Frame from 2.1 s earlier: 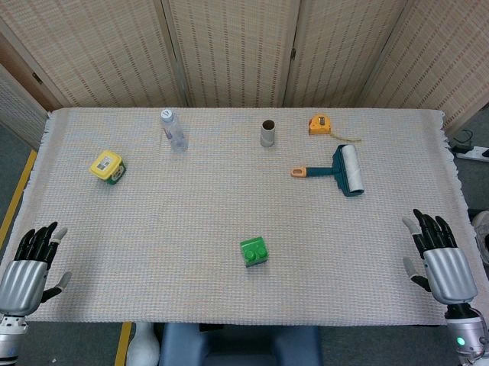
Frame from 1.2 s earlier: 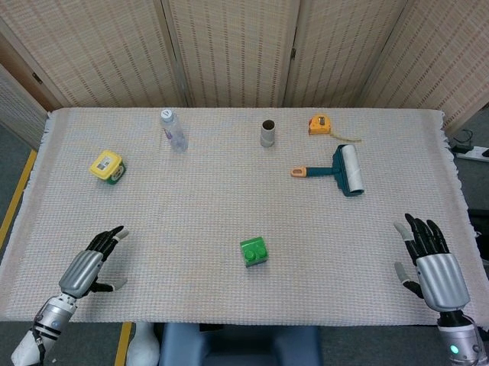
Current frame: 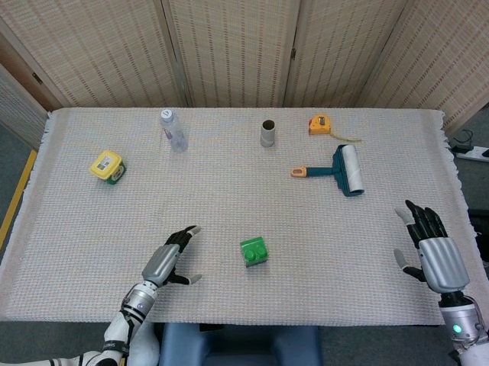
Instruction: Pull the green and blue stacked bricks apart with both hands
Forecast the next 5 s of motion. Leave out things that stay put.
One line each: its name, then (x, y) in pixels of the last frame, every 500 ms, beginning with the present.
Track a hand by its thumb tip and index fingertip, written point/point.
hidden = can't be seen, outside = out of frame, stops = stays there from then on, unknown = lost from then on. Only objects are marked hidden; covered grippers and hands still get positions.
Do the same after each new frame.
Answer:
green toy brick: (254, 251) (254, 251) (254, 251) (254, 251) (254, 251) (254, 253) (253, 252) (252, 252) (248, 250) (240, 244) (236, 238)
left robot hand: (200, 276)/(199, 228) (223, 274)/(219, 228) (239, 273)/(235, 227) (252, 271)/(249, 225) (263, 270)/(263, 222) (262, 266)/(262, 218) (258, 265)/(258, 217) (255, 266)/(255, 221) (250, 263)/(252, 233) (239, 259)/(245, 228) (239, 251)/(240, 222)
right robot hand: (397, 250)/(396, 209) (396, 250)/(397, 209) (395, 251)/(395, 209) (396, 249)/(395, 208) (398, 247)/(399, 205) (399, 247)/(400, 205) (398, 247)/(398, 205) (397, 247)/(398, 205) (395, 247)/(394, 206) (375, 246)/(371, 207) (334, 241)/(328, 201)

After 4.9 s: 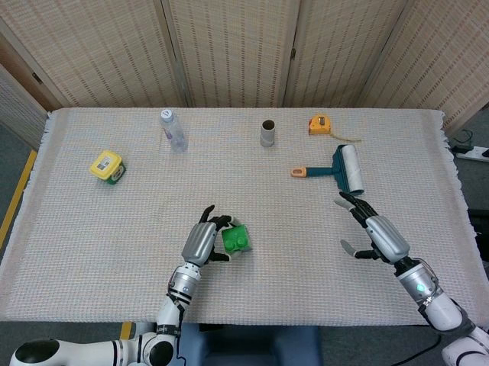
green toy brick: (235, 239) (236, 233) (231, 226) (232, 228) (236, 230) (238, 230) (237, 228) (237, 228) (235, 227) (235, 221) (220, 220)
left robot hand: (239, 252)/(239, 223) (239, 247)/(240, 218) (236, 241)/(234, 211) (237, 241)/(236, 212) (241, 244)/(240, 214) (243, 244)/(241, 214) (242, 241)/(240, 212) (241, 241)/(239, 213) (240, 240)/(238, 212) (239, 235)/(237, 206) (225, 233)/(223, 206)
right robot hand: (342, 241)/(335, 201) (307, 240)/(300, 202) (286, 238)/(277, 203) (270, 238)/(258, 202) (259, 239)/(248, 203) (253, 240)/(242, 205) (248, 241)/(238, 207) (246, 242)/(239, 213) (244, 240)/(240, 212) (246, 241)/(245, 214) (257, 240)/(248, 214)

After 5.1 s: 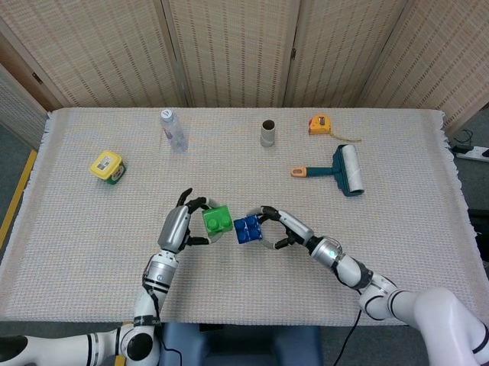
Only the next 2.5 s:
green toy brick: (217, 220) (203, 225) (200, 232) stops
blue toy brick: (248, 229) (270, 232) (283, 234) (280, 235) stops
left robot hand: (222, 233)/(219, 206) (205, 239)/(204, 211) (202, 246)/(200, 215) (206, 243)/(204, 205) (160, 238)/(154, 196) (81, 237)/(70, 194)
right robot hand: (259, 239)/(248, 213) (281, 241)/(268, 217) (294, 244)/(280, 216) (299, 244)/(283, 209) (320, 236)/(308, 200) (355, 226)/(349, 189)

